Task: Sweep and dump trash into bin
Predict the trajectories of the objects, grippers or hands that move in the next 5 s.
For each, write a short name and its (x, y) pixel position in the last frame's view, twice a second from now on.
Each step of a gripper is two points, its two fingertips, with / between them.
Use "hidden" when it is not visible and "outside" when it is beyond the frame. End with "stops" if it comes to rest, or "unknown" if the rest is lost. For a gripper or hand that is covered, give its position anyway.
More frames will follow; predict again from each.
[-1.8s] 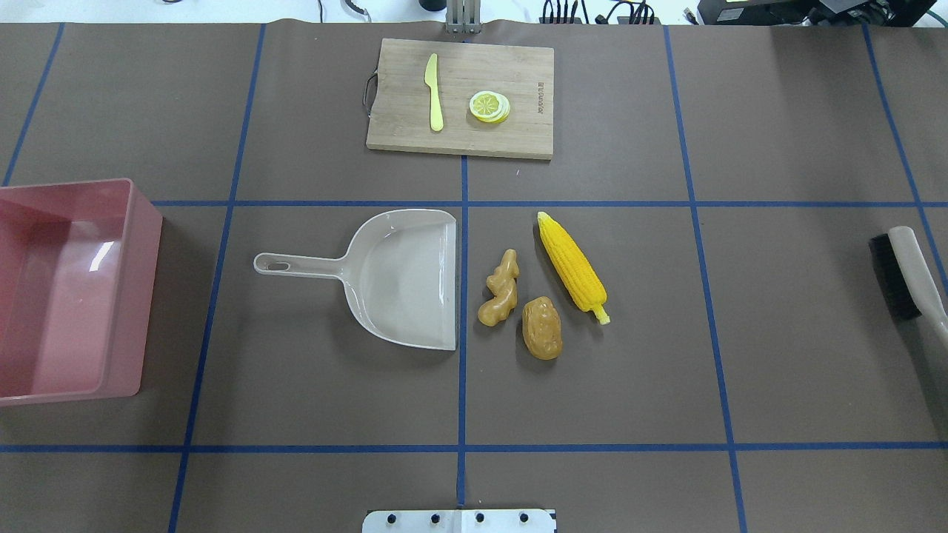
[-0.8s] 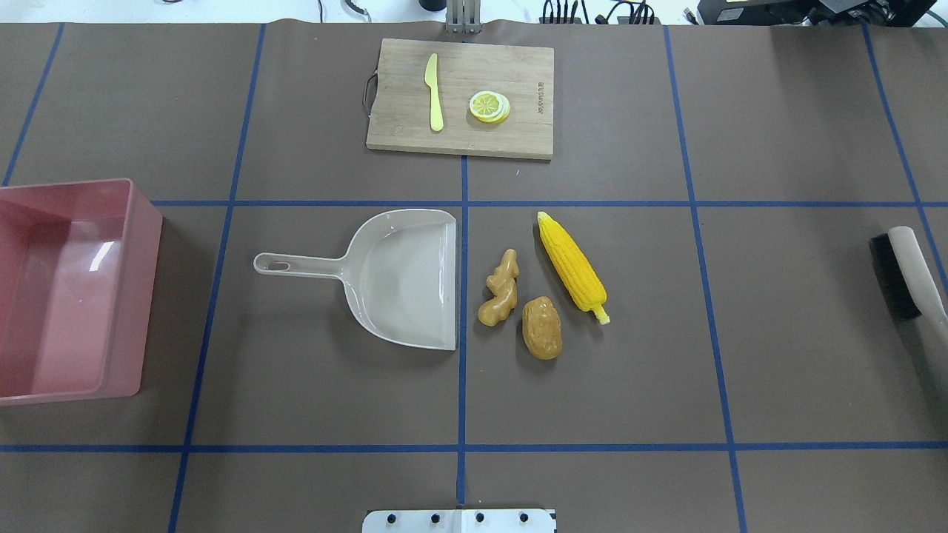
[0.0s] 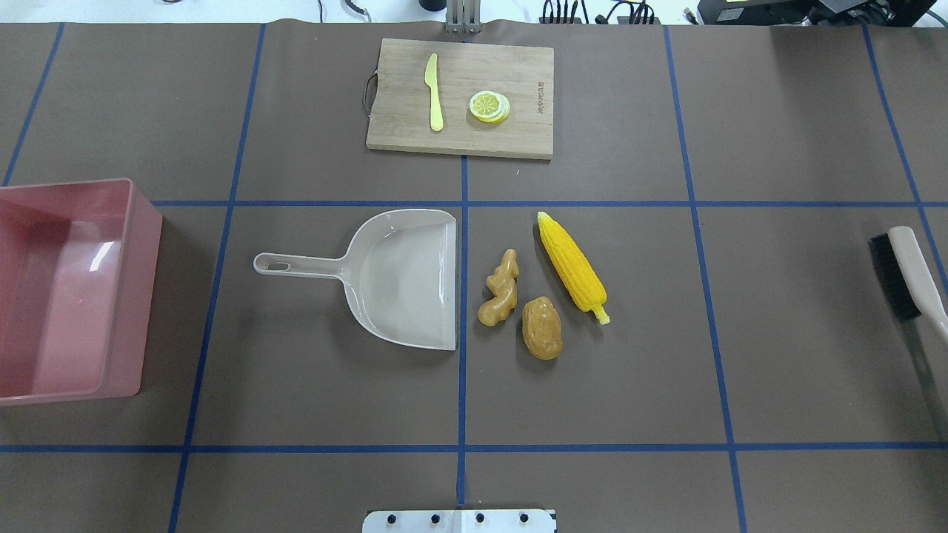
white brush with black bristles: (918, 292) (918, 292) (918, 292) (918, 292) (918, 292) (918, 292) (922, 292) (907, 278) (832, 278) (758, 292) (684, 307)
robot's left gripper: outside outside (109, 160)/(135, 203) (202, 165)/(220, 217) (183, 159)/(199, 214) (177, 156)/(192, 212) (227, 200)/(236, 257) (248, 203)/(246, 259) (293, 229)/(290, 284) (326, 249)/(321, 302) (340, 241)/(338, 293)
robot's right gripper: outside outside outside (935, 304)/outside (921, 337)/outside (926, 359)/outside (938, 368)/outside (924, 358)/(940, 358) (847, 353)/(863, 354) (759, 373)/(776, 374) (693, 388)/(711, 387)

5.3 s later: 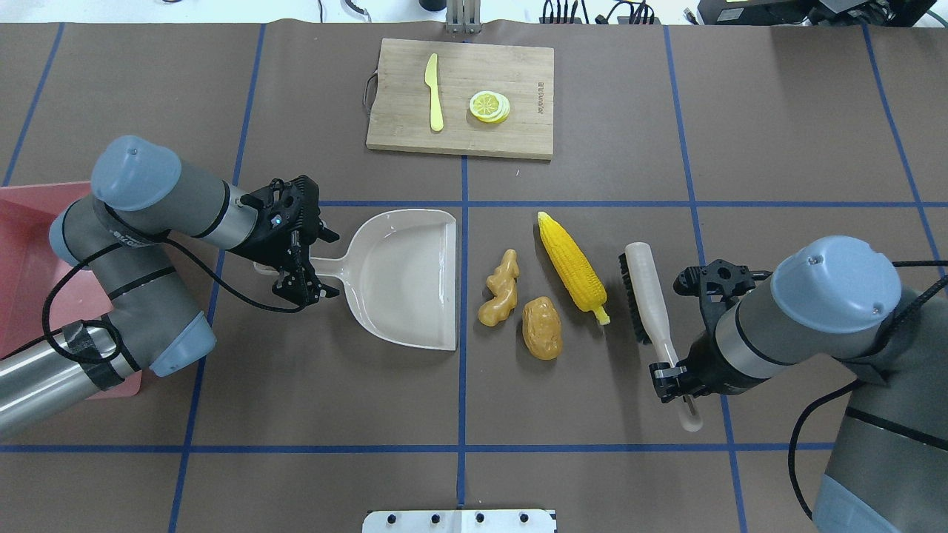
white brush with black bristles: (650, 318) (622, 355) (577, 358) (546, 354) (519, 350) (490, 340) (477, 323) (526, 281) (573, 248) (567, 222) (543, 220)
yellow corn cob: (572, 266) (568, 268) (542, 261) (531, 254) (524, 248) (516, 241) (513, 236) (515, 215) (513, 204) (510, 203) (505, 210)
tan ginger root: (501, 289) (501, 289) (494, 287) (479, 280) (462, 272) stops
brown potato: (542, 329) (542, 329) (515, 334) (495, 335) (477, 335) (459, 334) (394, 320) stops
robot's left gripper: (337, 242)/(336, 292) (341, 255)/(339, 305) stops
robot's right gripper: (659, 400)/(677, 398) (633, 436)/(651, 433) (583, 439)/(602, 436) (548, 434)/(566, 431) (524, 429)/(542, 427) (489, 419)/(508, 418) (471, 402)/(490, 401) (513, 354)/(532, 355) (567, 321)/(586, 323) (567, 290)/(584, 290) (539, 289)/(556, 289)

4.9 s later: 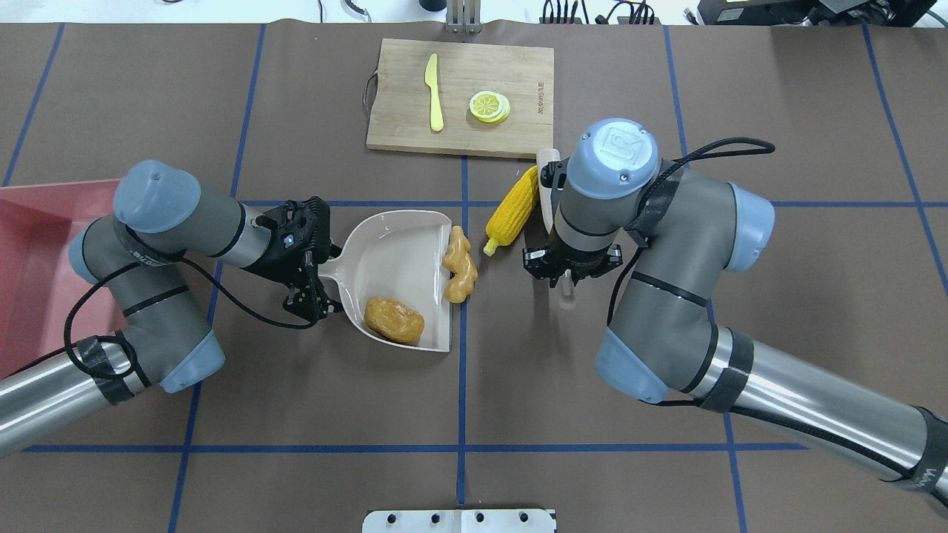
white brush with black bristles: (552, 216) (508, 235) (476, 257) (449, 278) (425, 289) (433, 285) (493, 255) (515, 233) (514, 234) (508, 246) (502, 258)
yellow corn cob: (512, 209) (480, 216) (457, 222) (438, 232) (426, 232) (418, 233) (419, 234) (422, 232) (422, 233) (419, 236) (416, 240)
tan ginger root: (459, 265) (454, 277) (440, 288) (424, 299) hidden hidden (424, 305) (426, 303) stops
robot's left gripper: (343, 257)/(343, 307) (343, 257)/(343, 307) (343, 257)/(343, 307) (344, 258)/(343, 308) (344, 259)/(343, 309) (344, 259)/(343, 309) (345, 261)/(344, 308) (348, 270)/(347, 301) (349, 280)/(349, 293) stops
robot's right gripper: (548, 285)/(565, 284) (501, 303)/(518, 303) (465, 324)/(483, 324) (436, 349)/(454, 350) (406, 364)/(425, 366) (396, 373)/(416, 375) (483, 330)/(502, 330) (519, 292)/(536, 292) (483, 306)/(501, 307) (450, 334)/(468, 336) (485, 330)/(504, 332)

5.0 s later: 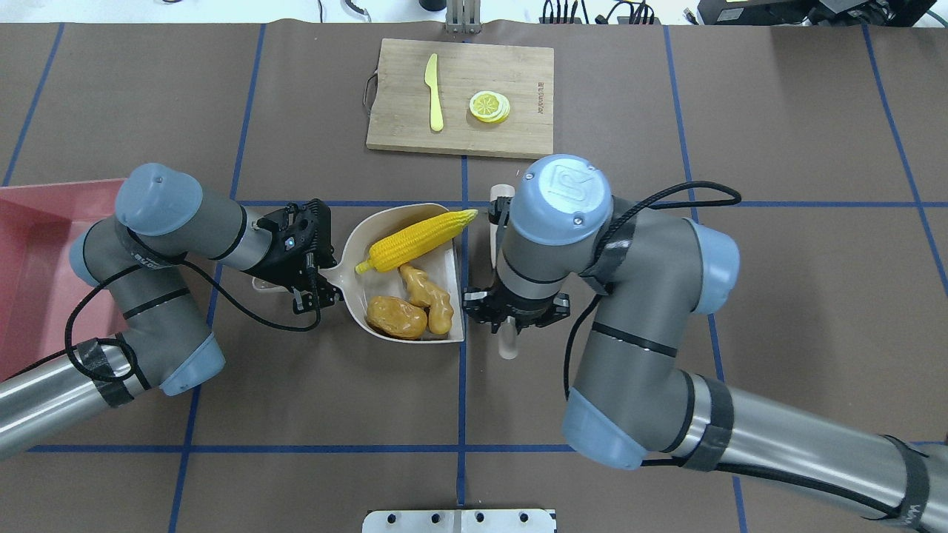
white dustpan: (385, 274) (388, 270) (389, 265) (381, 228) (328, 180) (219, 149) (70, 136) (10, 169) (0, 203) stops
white brush with black bristles: (502, 259) (594, 242) (687, 238) (774, 247) (854, 276) (902, 295) (914, 301) stops
yellow corn cob: (416, 240) (420, 235) (422, 227) (409, 184) (351, 134) (239, 104) (83, 98) (14, 168) (50, 266) (98, 305) (109, 305)
tan ginger root: (430, 299) (432, 296) (434, 290) (427, 253) (378, 205) (277, 174) (138, 164) (49, 226) (51, 311) (65, 348) (68, 348)
brown potato: (397, 317) (399, 315) (401, 310) (391, 276) (341, 231) (239, 204) (95, 196) (18, 234) hidden hidden hidden
robot's left gripper: (348, 284)/(348, 290) (349, 287)/(349, 288) (353, 283)/(353, 284) (342, 248)/(342, 249) (296, 205)/(296, 205) (183, 170)/(183, 171) (27, 166)/(27, 166) outside outside outside outside
robot's right gripper: (492, 329)/(510, 330) (588, 314)/(606, 315) (688, 310)/(705, 309) (776, 318)/(794, 318) (875, 358)/(892, 359) (920, 377)/(935, 377) (928, 381)/(944, 382) (924, 375)/outside (931, 351)/outside outside outside

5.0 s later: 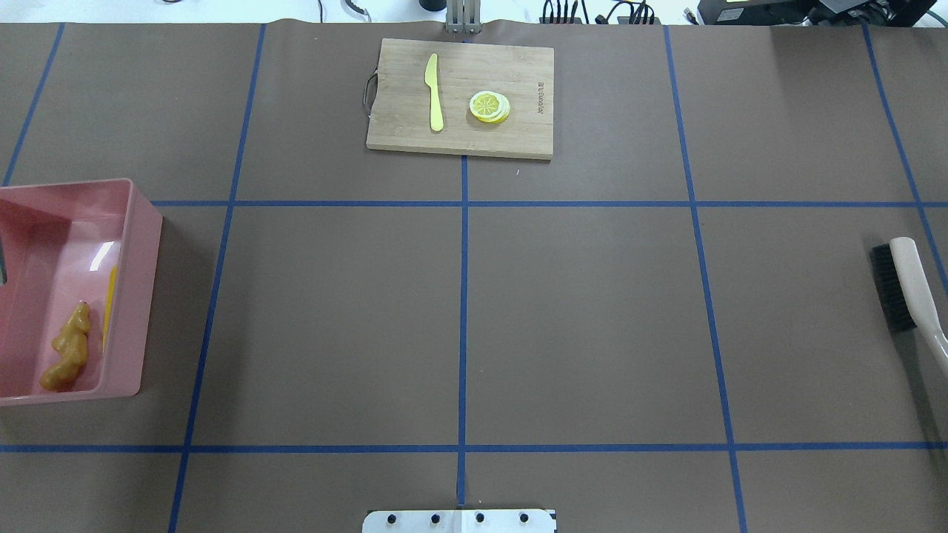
white dustpan: (0, 209) hidden (0, 178) (0, 171) (101, 179) (262, 204) (202, 201) (38, 187) hidden hidden hidden
brown potato: hidden hidden hidden (24, 227) (132, 234) (284, 256) (225, 254) (62, 246) hidden (50, 255) (27, 297)
robot's left gripper: outside outside outside outside (46, 216)/(46, 217) (223, 228)/(224, 229) (170, 222)/(170, 223) outside outside outside outside

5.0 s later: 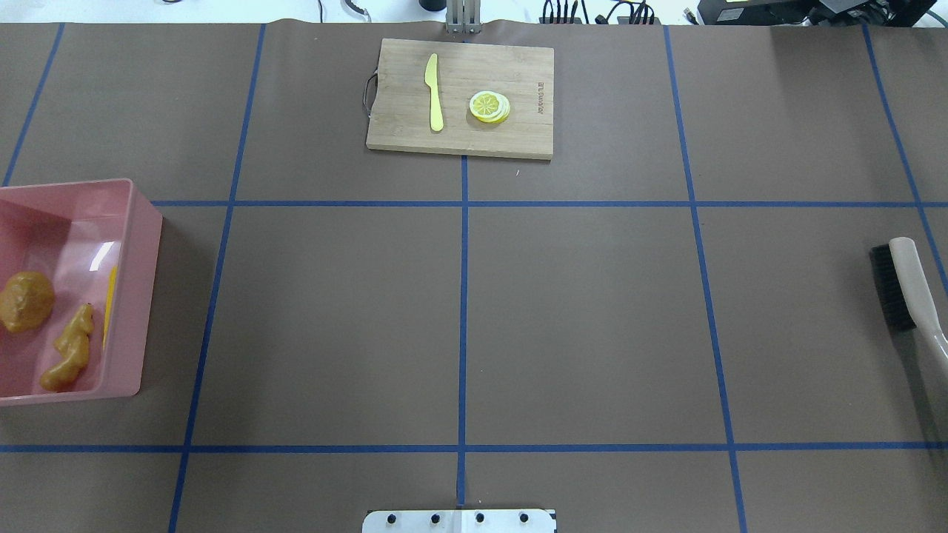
white dustpan: hidden (6, 160) (56, 153) (288, 246) (351, 288) (362, 283) (370, 275) (379, 268) stops
robot's left gripper: outside outside (12, 182)/(12, 183) (239, 263)/(239, 264) (308, 297)/(308, 298) (313, 282)/(312, 283) (325, 277)/(325, 278) (336, 273)/(336, 273) (339, 266)/(339, 266) stops

